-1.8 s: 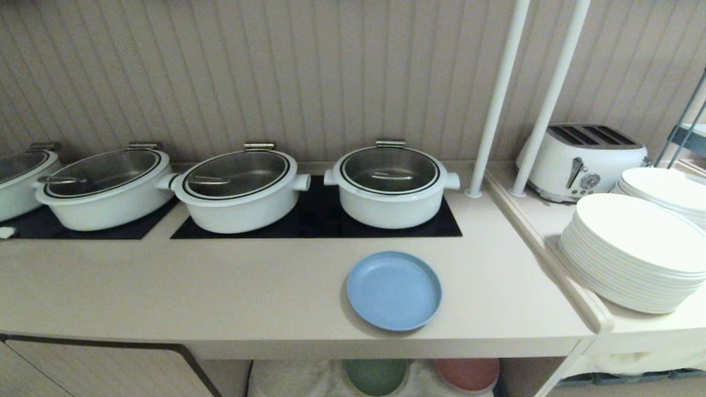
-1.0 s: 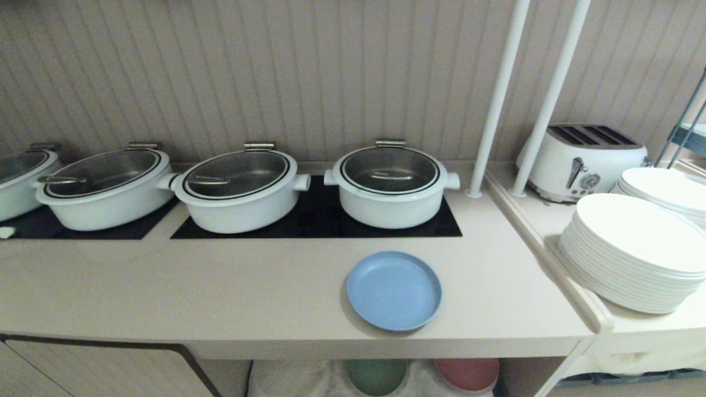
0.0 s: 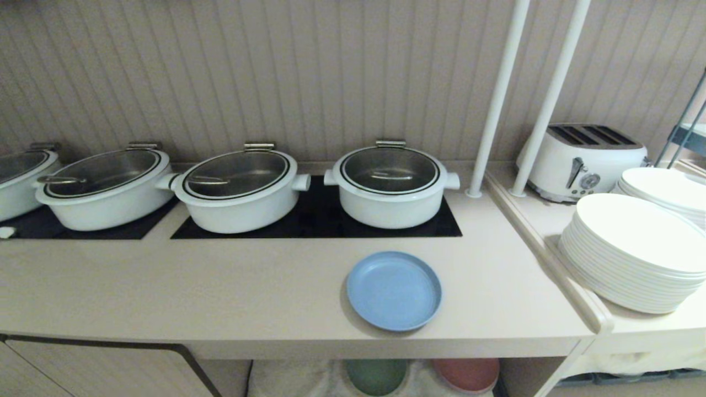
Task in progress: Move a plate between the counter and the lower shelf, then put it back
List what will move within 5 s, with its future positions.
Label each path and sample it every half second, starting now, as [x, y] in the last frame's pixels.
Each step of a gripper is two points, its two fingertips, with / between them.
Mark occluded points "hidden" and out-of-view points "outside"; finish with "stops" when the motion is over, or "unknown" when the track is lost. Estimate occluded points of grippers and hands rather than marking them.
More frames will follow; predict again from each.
robot's right gripper: outside outside outside outside outside outside [633, 274]/[635, 274] [550, 274]/[551, 274] [481, 268]/[483, 268] [463, 278]/[465, 278] [452, 279]/[453, 279]

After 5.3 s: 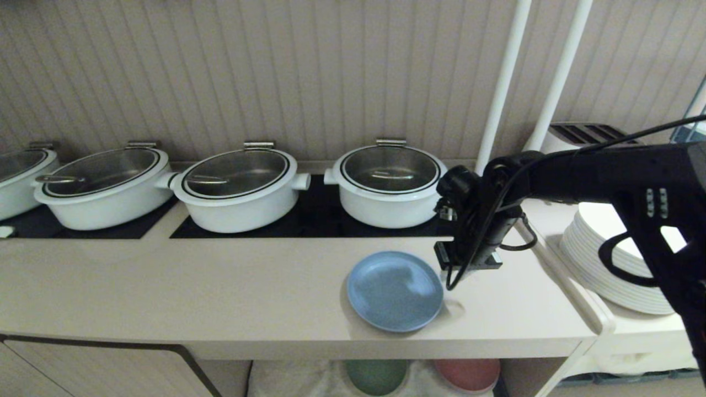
robot's right gripper: [444, 280]/[458, 279] [427, 276]/[461, 275] [417, 279]/[456, 277] [415, 284]/[458, 282] [410, 290]/[453, 289] [409, 292]/[453, 292] stops

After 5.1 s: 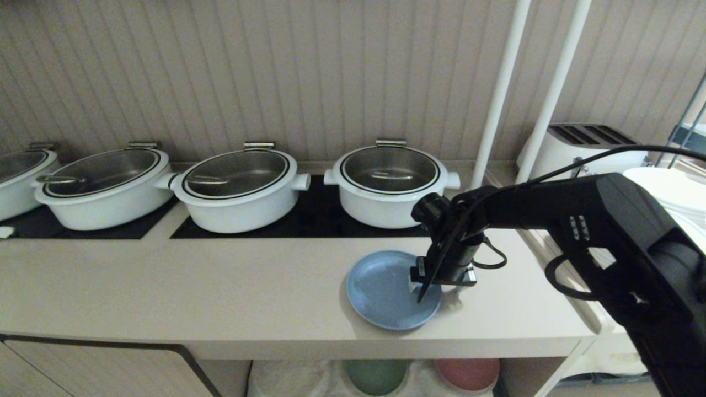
blue plate: [394, 290] [395, 288] [397, 287] [395, 286] [396, 286] [399, 287] [401, 289] [406, 289] [411, 287] [426, 288] [446, 299]
robot's right gripper: [413, 291]/[458, 293] [415, 292]/[457, 294] [430, 293]/[442, 294] [433, 293]/[439, 293] [437, 289]/[442, 290] [441, 287]/[444, 287] [446, 284]/[449, 284] [452, 282]/[455, 282] [460, 281]/[463, 282] [480, 285]/[483, 286] [506, 295]/[509, 296]

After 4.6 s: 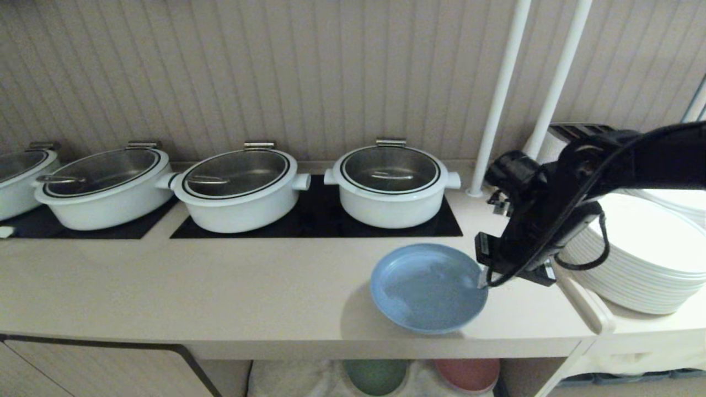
blue plate: [429, 288] [450, 302] [476, 318] [503, 336] [518, 357] [532, 380] [536, 393] [535, 396] stops
robot's right gripper: [484, 285]/[487, 286] [510, 298]/[514, 300] [540, 318]/[544, 319] [568, 341]/[571, 342] [588, 367]/[592, 368] outside outside outside outside outside outside

